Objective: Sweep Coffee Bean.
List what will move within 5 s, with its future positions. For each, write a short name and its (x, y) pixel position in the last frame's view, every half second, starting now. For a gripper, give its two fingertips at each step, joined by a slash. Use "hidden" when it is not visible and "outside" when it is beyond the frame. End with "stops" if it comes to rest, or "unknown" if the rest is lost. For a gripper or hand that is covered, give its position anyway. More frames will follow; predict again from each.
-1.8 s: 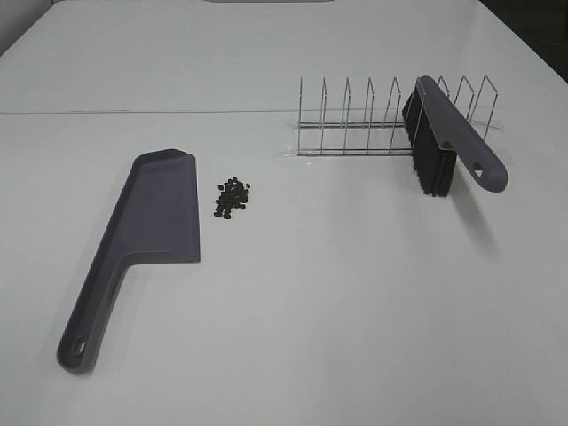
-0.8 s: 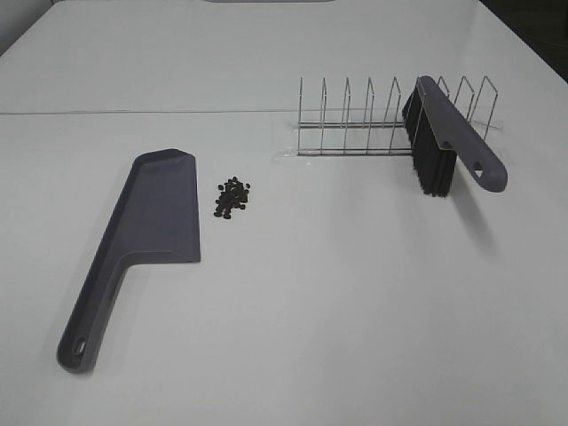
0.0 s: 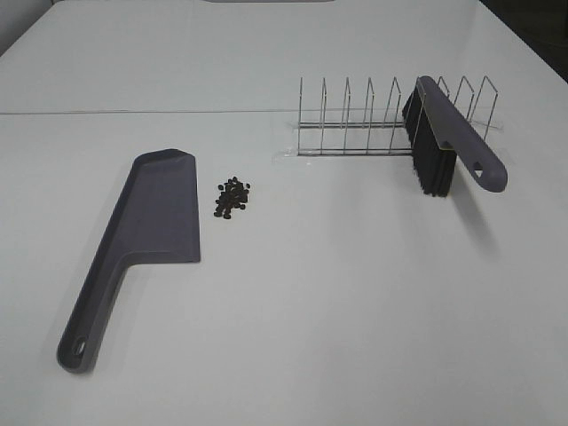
left gripper: outside outside outside outside outside outside outside (24, 269)/(84, 265) (49, 287)/(110, 286) (69, 294)/(124, 295) (78, 296)/(123, 298)

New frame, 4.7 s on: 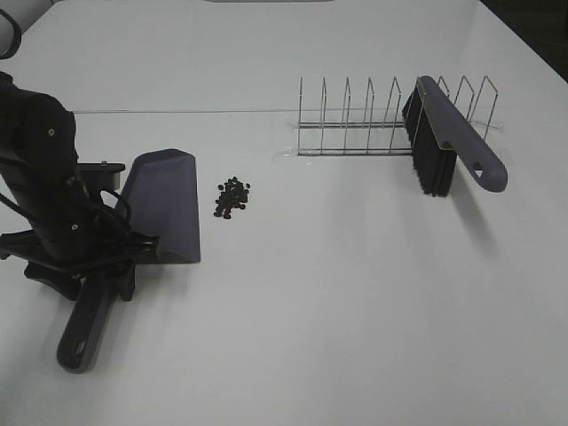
gray dustpan: (139, 240) (141, 241) (136, 227) (126, 189) (122, 181) stops
left gripper: (74, 298)/(127, 299) (82, 295)/(119, 298) (79, 279)/(112, 282) (67, 245)/(103, 248) (64, 238)/(100, 240) stops
right gripper: outside outside outside outside outside outside outside (473, 49)/(523, 56) (444, 82)/(489, 86) (429, 111)/(471, 111) (428, 129)/(465, 124)

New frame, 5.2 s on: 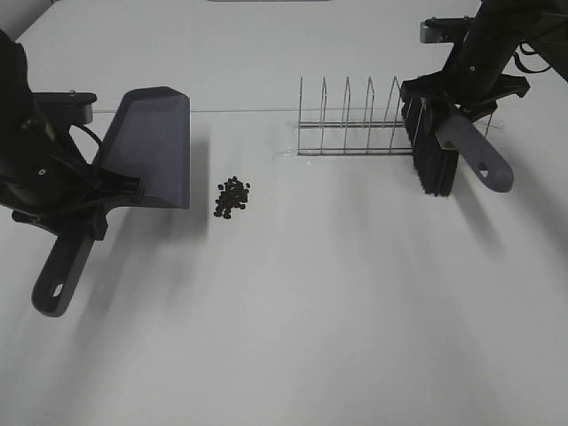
gray dustpan: (122, 181) (122, 181) (122, 181) (124, 206) (125, 232) (142, 239) stops
gray brush with black bristles: (449, 139) (454, 135) (480, 81) (457, 110) (435, 138) (416, 180) (358, 193) (291, 200) (235, 199) (269, 142) (362, 74)
pile of dark coffee beans: (232, 197) (232, 197) (232, 197) (232, 197) (232, 197) (232, 197) (207, 206) (176, 217) (148, 227) (141, 229) (141, 229)
left gripper: (63, 237)/(99, 240) (63, 237)/(99, 240) (63, 237)/(99, 240) (62, 257)/(97, 261) (60, 278)/(95, 283) (80, 289)/(113, 295) (84, 291)/(117, 297) stops
right gripper: (430, 134)/(461, 127) (433, 129)/(464, 122) (458, 75)/(493, 67) (428, 103)/(463, 92) (399, 130)/(432, 117) (381, 174)/(412, 162) (324, 187)/(354, 174) (258, 193)/(288, 179) (204, 192)/(234, 177) (240, 138)/(271, 123) (328, 70)/(360, 53)

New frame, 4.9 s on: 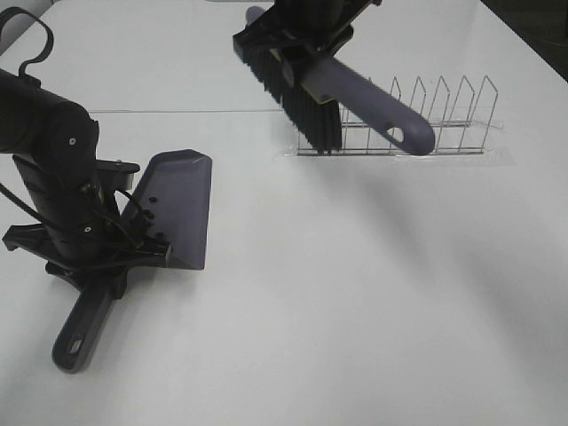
gray dustpan: (146, 241) (145, 239) (145, 218) (146, 206) (148, 204) (150, 203) (151, 204) (151, 204) (151, 204) (163, 209) (196, 222)
gray brush with black bristles: (327, 88) (455, 46) (493, 149) (486, 174) (489, 172) (479, 166) (469, 154) (459, 143) (454, 143) stops
pile of dark coffee beans: (141, 229) (141, 228) (140, 207) (141, 196) (142, 194) (145, 194) (145, 195) (146, 195) (146, 195) (157, 200) (190, 216)
left gripper: (84, 291)/(118, 297) (84, 290)/(118, 296) (83, 271)/(118, 275) (83, 261)/(119, 264) (86, 260)/(122, 264) (90, 260)/(126, 264) (90, 260)/(126, 264) (90, 260)/(126, 264) (90, 260)/(126, 264) (101, 263)/(138, 267) (136, 274)/(170, 278)
right gripper: (292, 85)/(323, 68) (421, 38)/(457, 20) (469, 146)/(503, 124) (459, 169)/(491, 152) (466, 167)/(498, 154) (456, 160)/(487, 146) (446, 146)/(477, 134) (436, 137)/(468, 126) (431, 133)/(471, 125) (428, 121)/(487, 118) (438, 113)/(501, 106)

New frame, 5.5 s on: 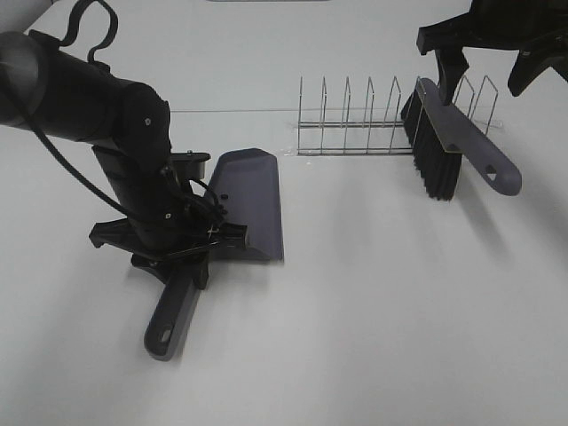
left gripper: (169, 283)/(201, 288) (159, 275)/(217, 278) (86, 184)/(155, 197) (5, 154)/(45, 167) outside outside outside outside outside outside outside
right gripper: (446, 105)/(515, 95) (466, 61)/(541, 52) (516, 81)/(565, 68) outside outside outside outside outside outside outside outside

